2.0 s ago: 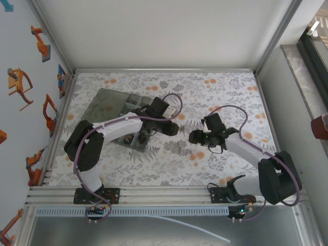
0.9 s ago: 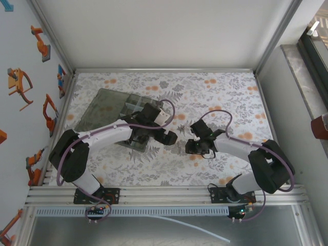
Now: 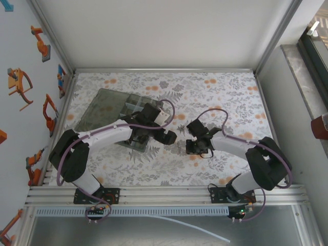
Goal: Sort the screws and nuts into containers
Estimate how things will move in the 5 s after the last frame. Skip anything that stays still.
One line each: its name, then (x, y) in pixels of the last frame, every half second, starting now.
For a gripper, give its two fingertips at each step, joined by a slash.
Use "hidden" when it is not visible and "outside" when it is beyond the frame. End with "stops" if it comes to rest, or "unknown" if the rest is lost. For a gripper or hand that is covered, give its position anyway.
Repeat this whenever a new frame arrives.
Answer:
robot's left gripper: (163, 129)/(176, 136) (151, 123)/(166, 128) (114, 126)/(133, 125) (105, 131)/(123, 127) (111, 130)/(128, 126) (138, 123)/(153, 125) (152, 121)/(167, 125) stops
robot's right gripper: (187, 150)/(188, 150) (177, 136)/(178, 136) (144, 113)/(145, 113) (128, 120)/(129, 119) (129, 119)/(132, 119) (168, 115)/(173, 115) (187, 136)/(192, 137) (190, 137)/(195, 137) (191, 137)/(196, 138) (190, 137)/(195, 137) (190, 135)/(192, 135)

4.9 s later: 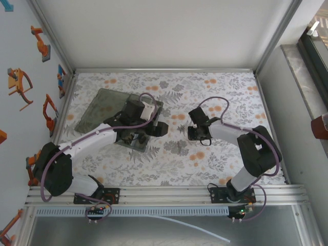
robot's left gripper: (155, 122)/(169, 126) (155, 122)/(169, 126) (144, 119)/(160, 120) (137, 119)/(153, 120) (138, 120)/(153, 121) (139, 120)/(155, 122) (140, 121)/(156, 122) (141, 121)/(156, 122) (145, 121)/(160, 124) (144, 120)/(159, 122) (143, 119)/(158, 122)
robot's right gripper: (190, 135)/(193, 135) (189, 133)/(189, 133) (182, 128)/(182, 128) (174, 134)/(178, 134) (173, 138)/(176, 138) (172, 139)/(175, 139) (173, 137)/(177, 137) (169, 134)/(173, 132) (170, 138)/(174, 134) (172, 140)/(175, 136) (170, 137)/(171, 136)

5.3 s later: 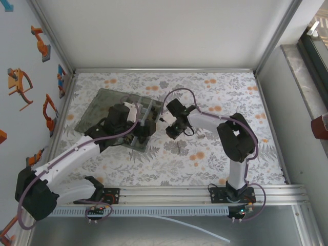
robot's left gripper: (140, 119)/(155, 122) (115, 123)/(132, 121) (111, 125)/(129, 123) (122, 122)/(139, 123) (158, 112)/(165, 117) (179, 119)/(183, 124) (181, 126)/(184, 131) (183, 126)/(185, 132) (184, 129)/(185, 129) (178, 131)/(178, 131) (154, 111)/(155, 111)
robot's right gripper: (168, 134)/(168, 134) (137, 117)/(137, 117) (131, 123)/(131, 123) (136, 116)/(141, 113) (181, 125)/(194, 126) (191, 134)/(203, 135) (189, 137)/(201, 139) (188, 137)/(200, 139) (188, 136)/(200, 137) (187, 134)/(200, 136) (175, 119)/(185, 120)

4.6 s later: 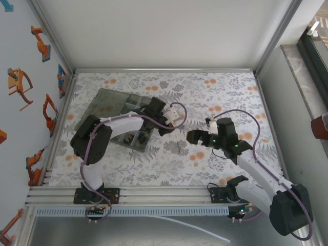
robot's left gripper: (175, 125)/(176, 126) (150, 111)/(150, 111) (139, 110)/(140, 111) (139, 108)/(141, 109) (158, 114)/(162, 116) (179, 139)/(185, 140) (178, 141)/(183, 142) (179, 140)/(180, 141) (164, 118)/(165, 118) (139, 107)/(139, 107) (139, 108)/(140, 108)
robot's right gripper: (186, 134)/(199, 136) (171, 118)/(182, 119) (167, 119)/(177, 120) (168, 119)/(178, 120) (176, 136)/(188, 137) (184, 145)/(196, 146) (184, 146)/(196, 146) (184, 147)/(196, 148) (176, 134)/(188, 134) (163, 124)/(175, 123) (163, 125)/(174, 124)

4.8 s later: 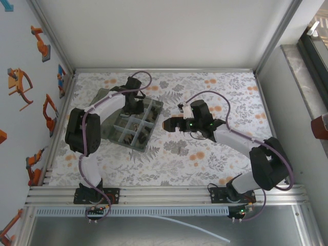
robot's left gripper: (139, 109)/(140, 109) (140, 108)/(143, 108) (166, 124)/(170, 124) (183, 145)/(188, 146) (183, 145)/(186, 146) (175, 139)/(175, 139) (148, 105)/(148, 105) (138, 107)/(139, 107) (139, 108)/(141, 109) (163, 105)/(167, 105) (195, 116)/(199, 118)
robot's right gripper: (162, 124)/(174, 124) (163, 125)/(174, 125) (176, 145)/(188, 145) (184, 152)/(196, 152) (184, 153)/(196, 154) (181, 144)/(194, 145) (171, 127)/(184, 127) (168, 123)/(180, 123) (168, 123)/(180, 123) (180, 125)/(192, 127) (192, 133)/(205, 135)

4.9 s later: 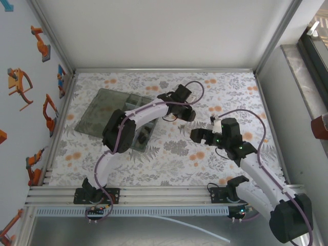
robot's left gripper: (191, 114)/(195, 116) (199, 121)/(203, 124) (200, 127)/(203, 129) (198, 125)/(198, 126) (176, 105)/(177, 105) (143, 104)/(144, 104) (140, 108)/(142, 108) (147, 108)/(152, 109) (178, 114)/(183, 116) (178, 121)/(184, 124) (180, 122)/(184, 124)
robot's right gripper: (191, 132)/(203, 133) (193, 134)/(205, 136) (192, 135)/(205, 136) (192, 134)/(205, 136) (187, 129)/(199, 131) (167, 120)/(178, 119) (165, 119)/(176, 118) (168, 123)/(179, 123) (182, 128)/(194, 130) stops

